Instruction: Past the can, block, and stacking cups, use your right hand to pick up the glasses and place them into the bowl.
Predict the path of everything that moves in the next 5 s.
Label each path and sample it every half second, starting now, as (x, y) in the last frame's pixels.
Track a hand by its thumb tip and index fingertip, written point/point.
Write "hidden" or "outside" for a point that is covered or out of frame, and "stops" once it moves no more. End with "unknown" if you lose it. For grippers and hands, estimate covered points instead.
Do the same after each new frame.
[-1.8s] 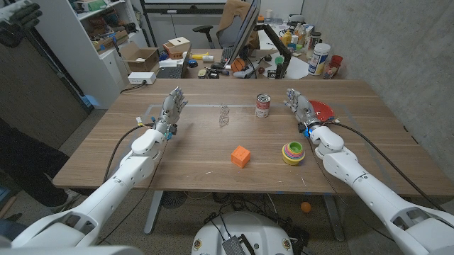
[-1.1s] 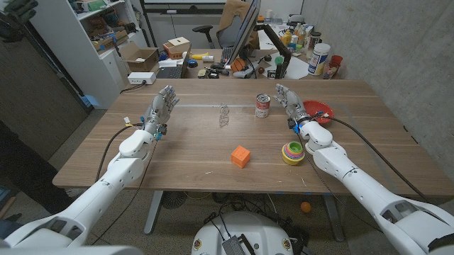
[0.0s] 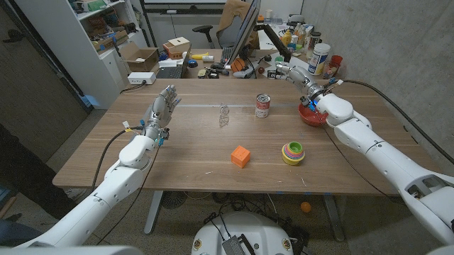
right robot hand: (275, 76)/(277, 64) (267, 60)/(266, 55) (254, 60)/(252, 52) (243, 59)/(240, 52) (234, 62)/(229, 52) (225, 65)/(219, 52) (219, 69)/(210, 52) (223, 73)/(205, 56) (226, 79)/(207, 62) (232, 87)/(211, 71) (238, 95)/(219, 81)

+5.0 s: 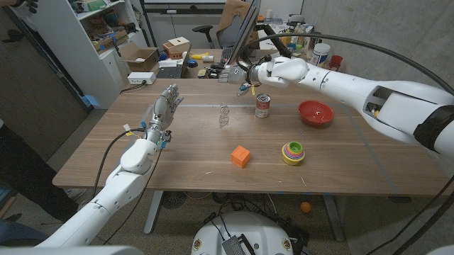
clear-framed glasses: (224, 115) (224, 115) (224, 115) (224, 115) (224, 115) (224, 115) (227, 118) (234, 119) (236, 122) (229, 119) (223, 116)
right robot hand: (238, 95)/(219, 81) (245, 100)/(225, 88) (242, 108)/(220, 100) (238, 117)/(216, 111) (236, 115)/(219, 115) (235, 114)/(223, 119) (235, 118)/(228, 120) (236, 119)/(233, 120) (238, 119)/(234, 121) (233, 115)/(228, 117) (229, 110)/(221, 113)
gloved human hand on the left: outside outside outside (21, 34)/(33, 40) (28, 38)/(40, 40) (34, 43)/(47, 39) (30, 44)/(41, 50) (28, 44)/(39, 49) (23, 39)/(33, 43) outside outside

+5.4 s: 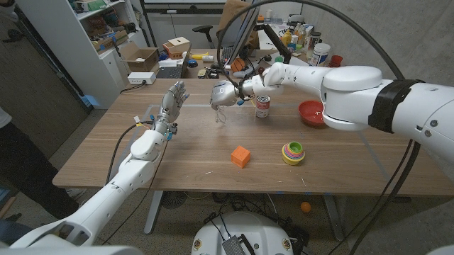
clear-framed glasses: (220, 111) (217, 100) (218, 88) (222, 78) (230, 72) (238, 66) (250, 67) (259, 67) (269, 68) (280, 69) (291, 71)
left robot hand: (189, 94)/(179, 81) (189, 94)/(178, 81) (189, 94)/(178, 81) (189, 94)/(178, 81) (189, 93)/(178, 81) (189, 92)/(179, 80) (192, 91)/(181, 79) (195, 91)/(186, 78) (199, 90)/(190, 77) (201, 90)/(193, 77) (204, 89)/(195, 77)
right robot hand: (224, 106)/(216, 109) (221, 94)/(213, 96) (223, 80)/(214, 83) (228, 70)/(219, 72) (235, 64)/(227, 65) (242, 58)/(235, 57) (254, 58)/(248, 57) (264, 59)/(258, 58) (274, 60)/(267, 58) (285, 62)/(279, 60) (296, 64)/(290, 62)

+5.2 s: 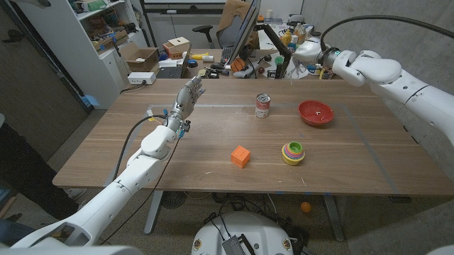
clear-framed glasses: (296, 72) (306, 74) (313, 76) (321, 79) (327, 84) (328, 89) (326, 95) (324, 101) (321, 106) (318, 110) (314, 109)
right robot hand: (301, 64)/(295, 63) (311, 67)/(306, 66) (319, 69)/(314, 67) (327, 73)/(323, 70) (332, 77)/(329, 75) (333, 83)/(330, 80) (331, 88)/(330, 85) (328, 94)/(329, 90) (323, 99)/(322, 94) (317, 103)/(316, 98) (315, 103)/(313, 97)
gloved human hand on the right: (34, 3)/(50, 6) (35, 6)/(51, 10) (41, 11)/(57, 15) (42, 18)/(59, 23) (40, 25)/(58, 30) (41, 32)/(59, 37) (44, 39)/(61, 43) (47, 45)/(64, 50) (46, 47)/(62, 52) stops

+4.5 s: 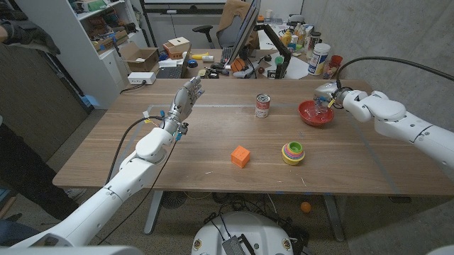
clear-framed glasses: (318, 110) (314, 109) (309, 108) (306, 105) (308, 107) (311, 110) stops
right robot hand: (317, 103)/(316, 98) (315, 103)/(313, 97) (314, 105)/(311, 96) (312, 106)/(310, 95) (310, 107)/(308, 96) (310, 107)/(307, 95) (308, 102)/(307, 90) (307, 96)/(306, 84) (306, 89)/(306, 78) (305, 83)/(308, 72) (306, 79)/(309, 67)
gloved human hand on the right: (45, 49)/(60, 53) (46, 49)/(61, 53) (45, 51)/(61, 53) (42, 52)/(62, 51) (37, 50)/(62, 47) (30, 44)/(61, 42) (23, 31)/(59, 33) (19, 22)/(58, 25) (20, 18)/(57, 18) outside outside

